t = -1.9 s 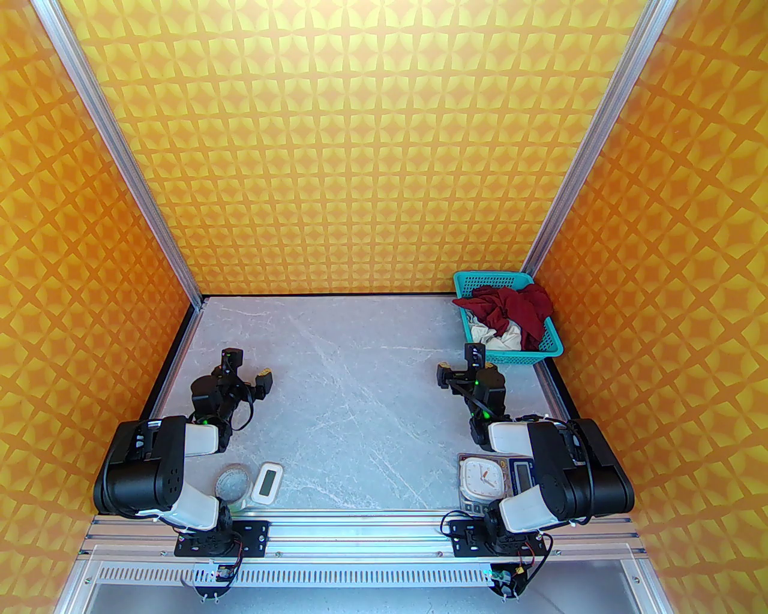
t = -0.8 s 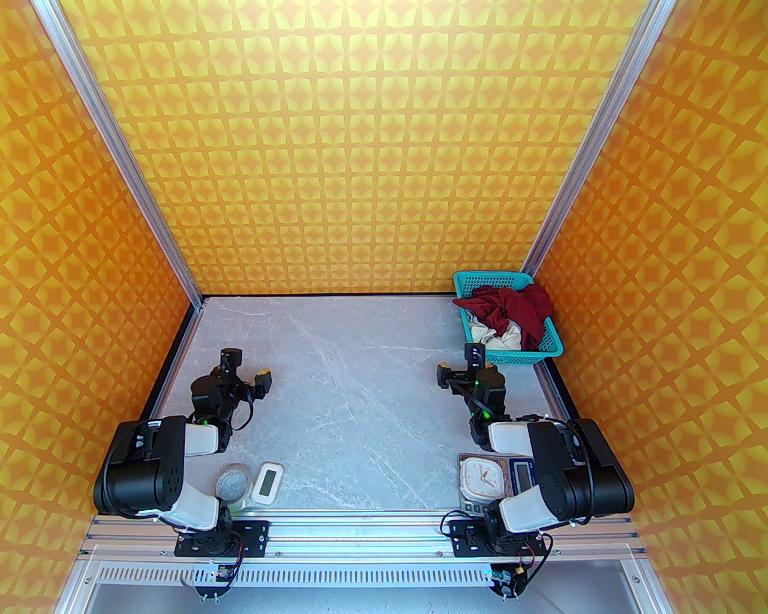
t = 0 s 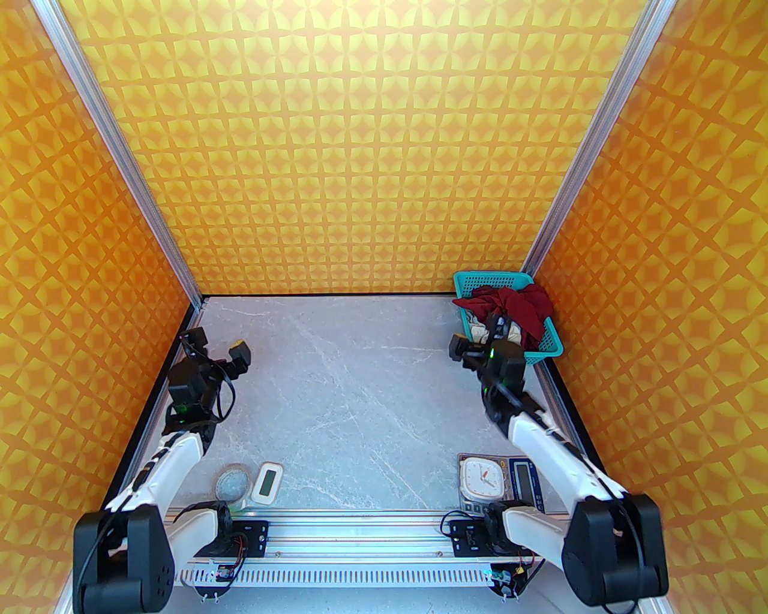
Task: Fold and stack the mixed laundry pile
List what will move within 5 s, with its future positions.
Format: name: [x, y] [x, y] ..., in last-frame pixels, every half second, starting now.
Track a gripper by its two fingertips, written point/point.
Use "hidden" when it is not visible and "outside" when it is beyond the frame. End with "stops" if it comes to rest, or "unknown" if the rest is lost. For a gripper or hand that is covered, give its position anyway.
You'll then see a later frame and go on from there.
dark red T-shirt: [509, 312] [509, 312] [509, 312] [506, 311] [455, 297] [398, 299] [381, 340] [365, 381] [365, 381] [365, 381] [371, 370]
left gripper: [200, 349]/[242, 342] [318, 341]/[338, 368] [336, 362]/[349, 391] [339, 366]/[351, 393] [336, 362]/[349, 389] [337, 357]/[351, 384] [349, 358]/[362, 382] [360, 359]/[373, 380] [347, 376]/[355, 398] [333, 391]/[341, 416] [321, 374]/[327, 393]
right gripper: [457, 336]/[499, 341] [479, 305]/[506, 311] [484, 301]/[505, 307] [486, 300]/[495, 304] [448, 274]/[452, 277] [410, 265]/[415, 267] [411, 307]/[422, 304] [413, 349]/[428, 341] [382, 355]/[397, 343] [363, 350]/[381, 342] [386, 331]/[400, 324]

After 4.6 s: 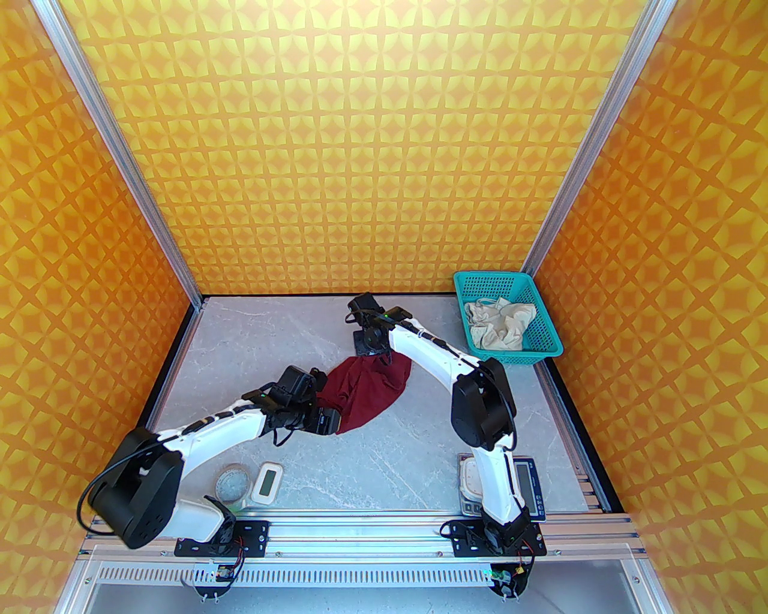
dark red T-shirt: [365, 381] [373, 367] [381, 352] [379, 335] [364, 314] [349, 293] [356, 395] [350, 379] stops
left gripper: [331, 393]/[338, 419] [319, 369]/[324, 387] [306, 345]/[309, 356] [285, 321]/[286, 327] [250, 295]/[252, 302] [215, 269]/[218, 277] [236, 240]/[239, 248] [299, 308]/[299, 313] [294, 339]/[298, 348] [289, 369]/[296, 382] [286, 396]/[294, 410]
right gripper: [360, 349]/[379, 342] [392, 326]/[405, 320] [425, 303]/[431, 298] [454, 283]/[457, 279] [479, 269]/[484, 264] [504, 255]/[510, 248] [497, 251]/[502, 245] [409, 311]/[412, 307] [425, 340]/[432, 334] [440, 369]/[452, 361] [452, 393]/[465, 385]

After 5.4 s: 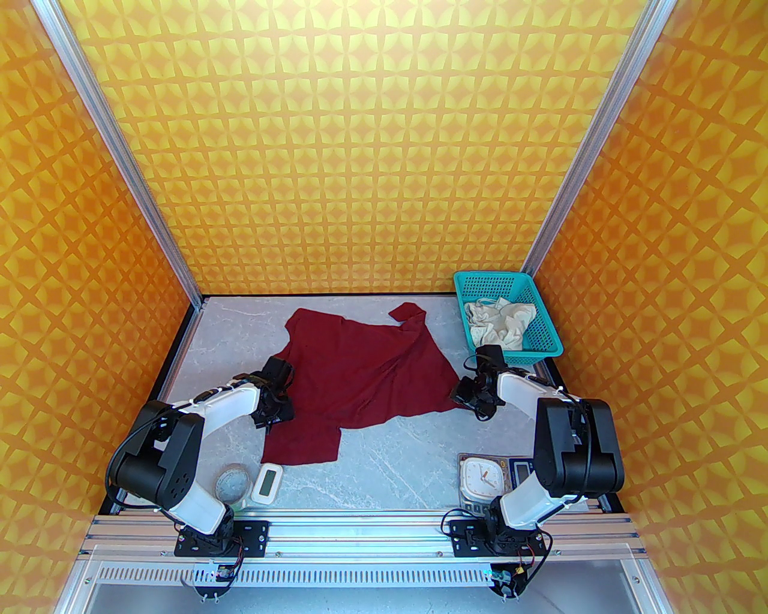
dark red T-shirt: [350, 377] [345, 362] [340, 347] [345, 334] [355, 323] [356, 330] [350, 349] [356, 361] [333, 359] [325, 359] [325, 359]
left gripper: [287, 408]/[290, 411] [272, 365]/[276, 370] [258, 323]/[261, 328] [255, 279]/[258, 285] [261, 235]/[263, 241] [259, 215]/[261, 221] [252, 211]/[255, 218] [261, 233]/[264, 239] [271, 286]/[282, 291] [245, 350]/[259, 359] [240, 385]/[258, 395]
right gripper: [451, 398]/[455, 396] [465, 366]/[468, 362] [478, 333]/[482, 329] [480, 296]/[484, 292] [475, 257]/[479, 252] [478, 240]/[482, 236] [487, 239]/[491, 235] [477, 255]/[480, 251] [436, 295]/[450, 290] [428, 353]/[445, 347] [418, 382]/[437, 373]

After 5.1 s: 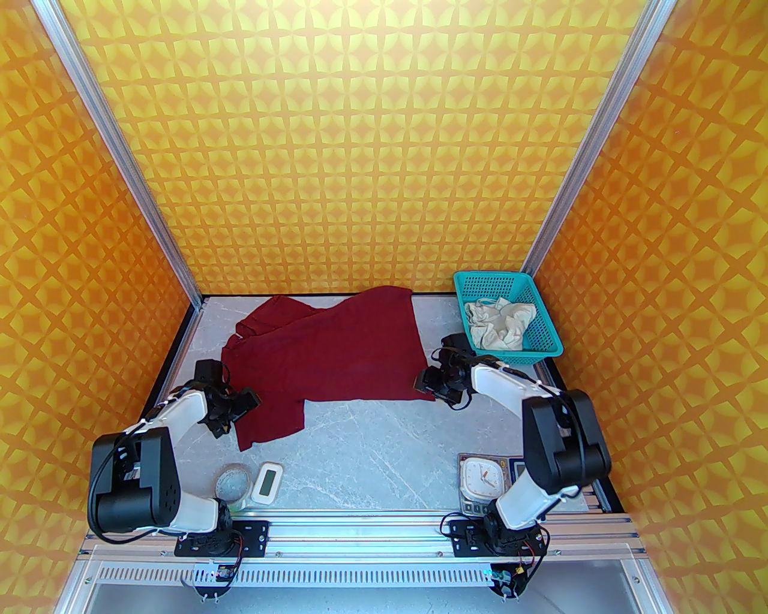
dark red T-shirt: [325, 359] [325, 359] [329, 354] [314, 359] [305, 358] [317, 329] [329, 301] [331, 347] [334, 375] stops
left gripper: [240, 390]/[259, 401] [245, 404]/[250, 408] [246, 362]/[251, 368] [210, 288]/[215, 297] [185, 232]/[190, 244] [203, 255]/[208, 265] [222, 278]/[226, 286] [243, 368]/[247, 373] [253, 416]/[257, 421] [247, 382]/[259, 388] [258, 333]/[272, 342]
right gripper: [415, 386]/[434, 377] [419, 389]/[422, 386] [424, 375]/[427, 372] [462, 321]/[466, 316] [488, 279]/[493, 273] [471, 290]/[475, 285] [453, 301]/[457, 296] [449, 365]/[453, 361] [455, 406]/[459, 402] [458, 399]/[470, 391] [430, 359]/[444, 350]

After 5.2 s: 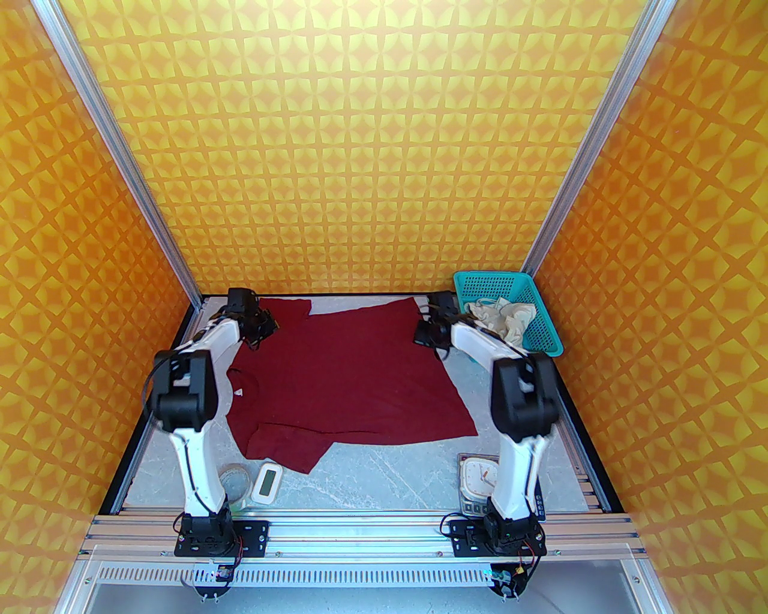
left gripper: [266, 315]/[278, 326] [278, 319]/[282, 323] [288, 310]/[292, 314] [284, 303]/[293, 312] [263, 326]/[274, 336] [266, 350]/[272, 357] [272, 348]/[275, 352] [273, 341]/[276, 344] [276, 334]/[280, 337] [289, 329]/[292, 332] [298, 317]/[302, 320]
right gripper: [415, 341]/[428, 332] [409, 333]/[415, 332] [417, 331]/[424, 330] [416, 338]/[428, 335] [341, 401]/[354, 404] [301, 447]/[309, 454] [308, 443]/[314, 449] [328, 418]/[336, 429] [354, 391]/[363, 402] [396, 362]/[407, 359] [404, 366]/[413, 361]

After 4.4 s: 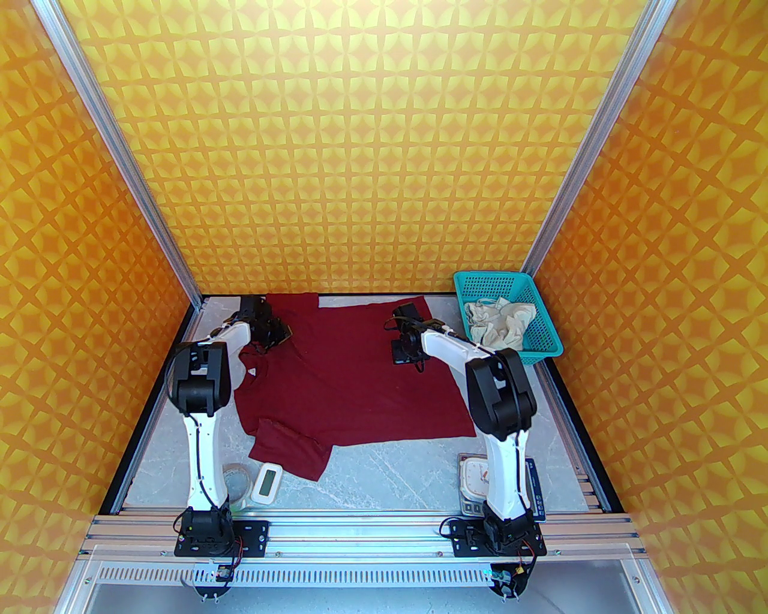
left gripper: [287, 331]/[290, 335] [297, 319]/[300, 323] [286, 318]/[292, 324] [256, 357]/[267, 369] [253, 408]/[267, 422] [259, 416]/[271, 430] [258, 419]/[267, 429] [257, 422]/[263, 428] [257, 420]/[260, 424] [257, 420]/[260, 423] [257, 428]/[261, 431]
right gripper: [395, 361]/[406, 359] [402, 365]/[412, 361] [421, 378]/[430, 370] [440, 397]/[451, 385] [437, 405]/[452, 393] [441, 410]/[456, 399] [448, 414]/[463, 404] [454, 418]/[470, 409] [458, 423]/[469, 417] [458, 424]/[462, 422] [460, 415]/[463, 413]

